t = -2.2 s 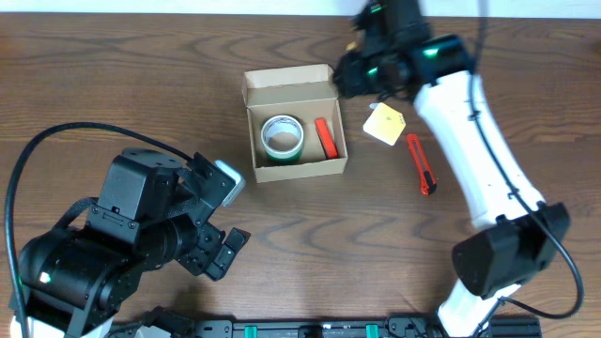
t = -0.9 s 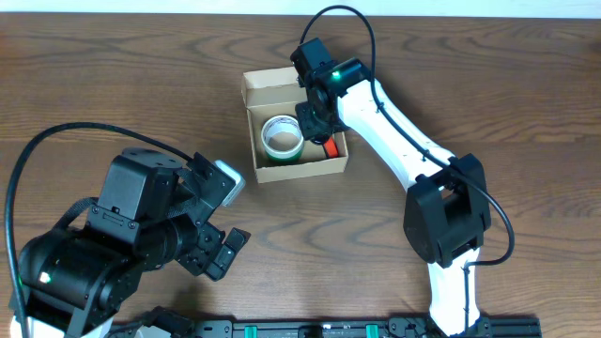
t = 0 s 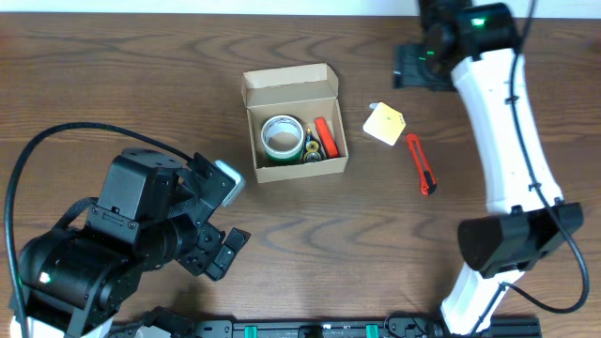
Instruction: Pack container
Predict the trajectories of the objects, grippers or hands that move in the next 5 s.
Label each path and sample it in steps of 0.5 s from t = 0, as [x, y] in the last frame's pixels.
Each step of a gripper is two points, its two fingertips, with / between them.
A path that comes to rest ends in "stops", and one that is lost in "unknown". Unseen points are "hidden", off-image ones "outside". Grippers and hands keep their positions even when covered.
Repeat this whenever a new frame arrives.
red utility knife: [422, 164] [422, 164] [422, 164] [422, 164] [418, 165] [415, 163] [377, 152] [315, 136] [302, 148] [303, 150] hidden
robot's right gripper: [407, 79]/[450, 82] [413, 137]/[449, 137] [404, 162]/[436, 160] [402, 158]/[431, 156] [406, 158]/[420, 157] [410, 161]/[416, 161] [393, 93]/[399, 92] [305, 131]/[307, 126] [290, 145]/[290, 138] [292, 151]/[290, 135] [289, 146]/[287, 122]

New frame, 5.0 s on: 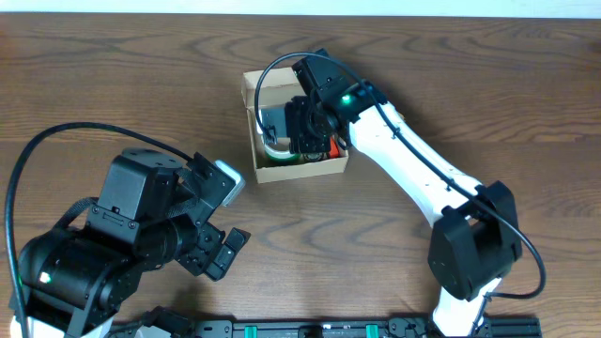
yellow sticky note pad: [384, 124] [384, 124] [384, 124] [384, 124] [384, 124] [384, 124] [384, 124] [384, 115] [365, 101] [318, 105] [270, 109]
robot's right gripper: [289, 146]/[287, 122] [332, 98]/[367, 64] [385, 91]/[429, 89] [369, 121]/[405, 105] [372, 131]/[400, 108] [370, 132]/[398, 108] [370, 135]/[396, 111] [373, 131]/[395, 116] [358, 68]/[385, 55] [272, 107]/[301, 96] [253, 108]/[282, 100]

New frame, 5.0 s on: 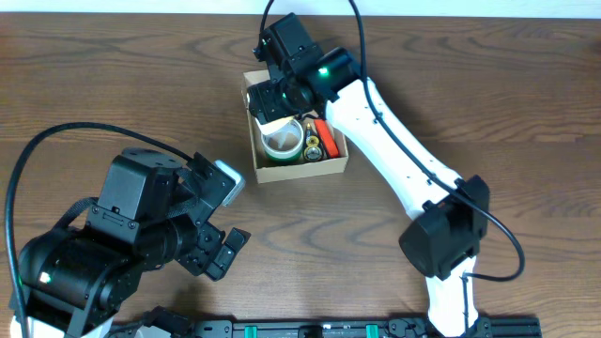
yellow sticky note pad: [270, 109] [249, 102] [240, 105] [266, 137] [273, 137] [275, 136] stops
robot's left gripper: [202, 200]/[246, 237] [202, 200]/[246, 237] [202, 200]/[246, 237] [202, 200]/[246, 237] [202, 200]/[246, 237] [202, 200]/[246, 237] [205, 190]/[249, 227] [210, 157]/[256, 193] [196, 95]/[236, 105] [229, 102]/[230, 102] [251, 107]/[251, 107]
robot's right gripper: [253, 108]/[282, 100] [229, 103]/[258, 94] [223, 107]/[251, 99] [245, 129]/[273, 121] [254, 131]/[289, 120] [268, 128]/[312, 115] [358, 75]/[359, 75] [359, 93]/[359, 93] [362, 87]/[362, 87] [349, 87]/[349, 87] [331, 90]/[331, 90]

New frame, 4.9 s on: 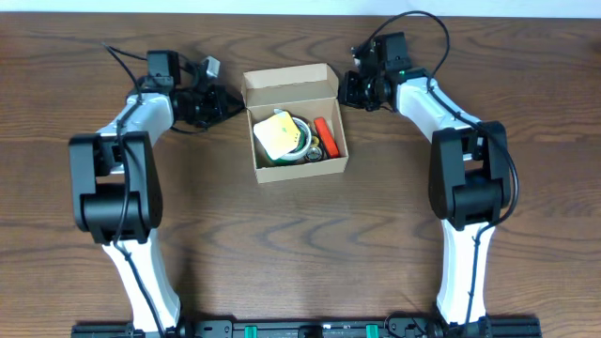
black and yellow correction tape dispenser: [314, 146] [313, 133] hidden hidden hidden hidden hidden hidden hidden hidden hidden
cardboard box with hinged lid: [295, 124] [293, 93] [303, 126] [300, 129] stops
robot's left gripper: [245, 107]/[245, 106] [255, 83]/[255, 83] [259, 69]/[259, 68] [260, 98]/[261, 98] [268, 125]/[269, 125] [267, 151]/[267, 151] [252, 149]/[253, 149] [239, 215]/[242, 217] [222, 201]/[258, 223] [201, 205]/[242, 222] [142, 200]/[190, 197]
robot's right gripper: [334, 94]/[334, 94] [323, 71]/[323, 71] [331, 68]/[331, 68] [340, 89]/[340, 89] [339, 119]/[339, 119] [329, 152]/[329, 152] [344, 123]/[344, 123] [358, 186]/[365, 181] [345, 194]/[378, 176] stops

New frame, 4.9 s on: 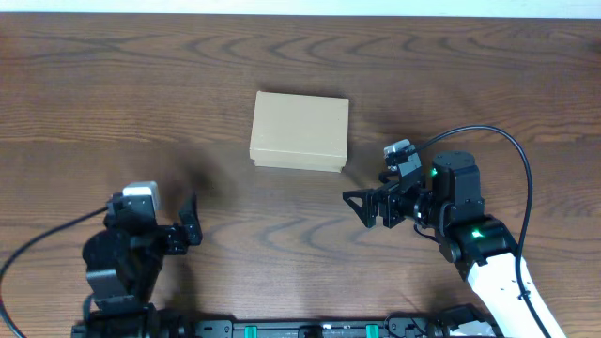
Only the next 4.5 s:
robot's left gripper: [143, 196]/[192, 195] [138, 201]/[183, 194] [129, 203]/[174, 193] stops
robot's right gripper: [345, 194]/[378, 177] [345, 195]/[378, 178] [345, 195]/[378, 178] [345, 195]/[378, 178] [355, 228]/[391, 192] [357, 243]/[394, 208] stops

